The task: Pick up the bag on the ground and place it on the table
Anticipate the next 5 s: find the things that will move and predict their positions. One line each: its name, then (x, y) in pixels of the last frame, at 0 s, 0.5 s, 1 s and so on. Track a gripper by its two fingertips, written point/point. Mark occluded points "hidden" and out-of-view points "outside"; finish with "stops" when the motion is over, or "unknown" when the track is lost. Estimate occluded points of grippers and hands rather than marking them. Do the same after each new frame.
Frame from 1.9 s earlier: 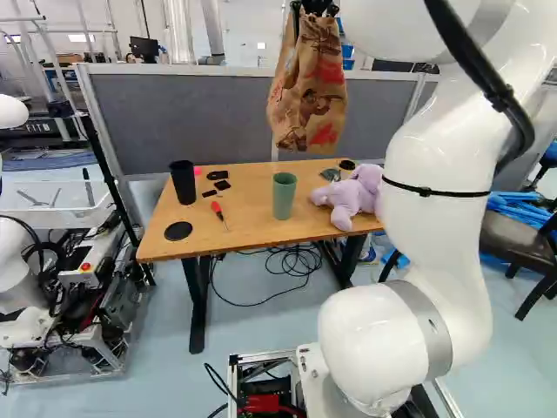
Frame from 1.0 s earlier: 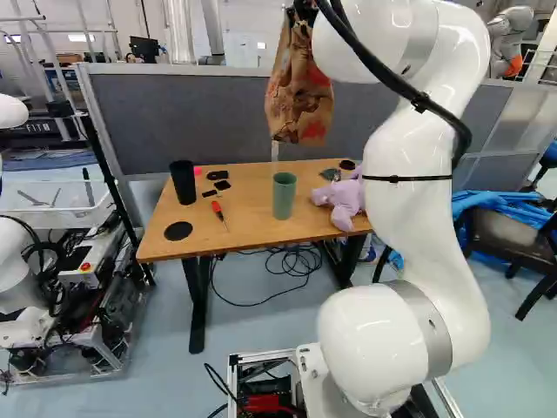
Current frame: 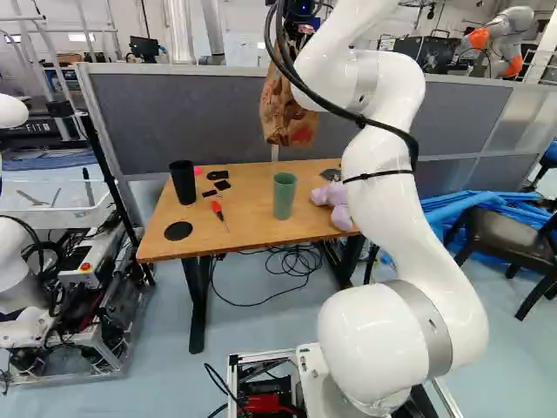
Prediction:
brown paper bag: (290, 90) (289, 102) (288, 111) (286, 121) (285, 130) (284, 139) (283, 146) (282, 152) (281, 157) stops
robot's right gripper: (289, 84)/(290, 84) (288, 95)/(289, 95) (286, 106)/(288, 106) (285, 115)/(286, 115) (284, 124)/(285, 124) (283, 132)/(284, 132) (282, 140)/(283, 140) (282, 143)/(283, 143) (273, 142)/(292, 141) (268, 134)/(298, 133) (268, 125)/(299, 125)

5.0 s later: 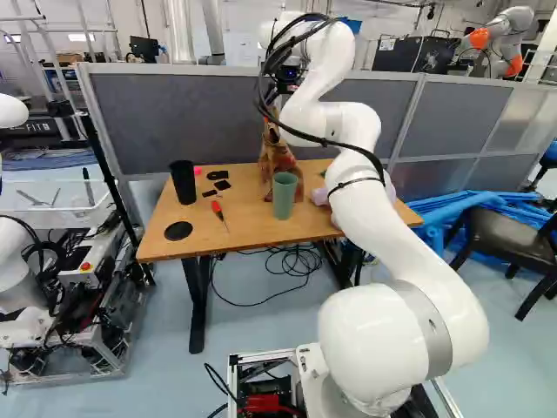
brown paper bag: (280, 158) (280, 158) (280, 158) (280, 158) (280, 158) (280, 156) (278, 151) (276, 146) (275, 141) stops
robot's right gripper: (268, 125)/(299, 125) (268, 116)/(300, 116) (269, 106)/(301, 106) (269, 96)/(302, 97) stops

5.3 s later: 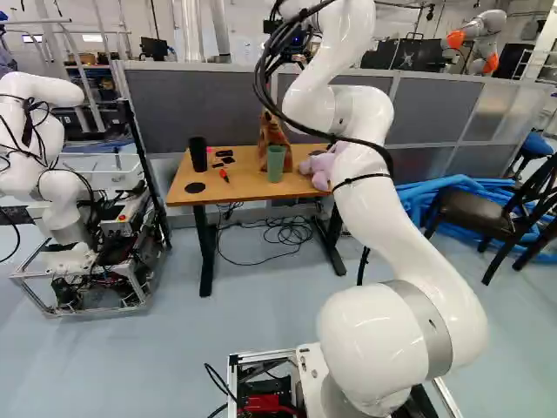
robot's right gripper: (269, 95)/(302, 96) (269, 96)/(301, 97) (269, 98)/(300, 98) (269, 101)/(300, 102) (270, 108)/(301, 108) (272, 118)/(303, 118) (275, 130)/(306, 130) (279, 145)/(311, 144) (282, 159)/(316, 159) (285, 172)/(320, 172) (287, 182)/(324, 181)

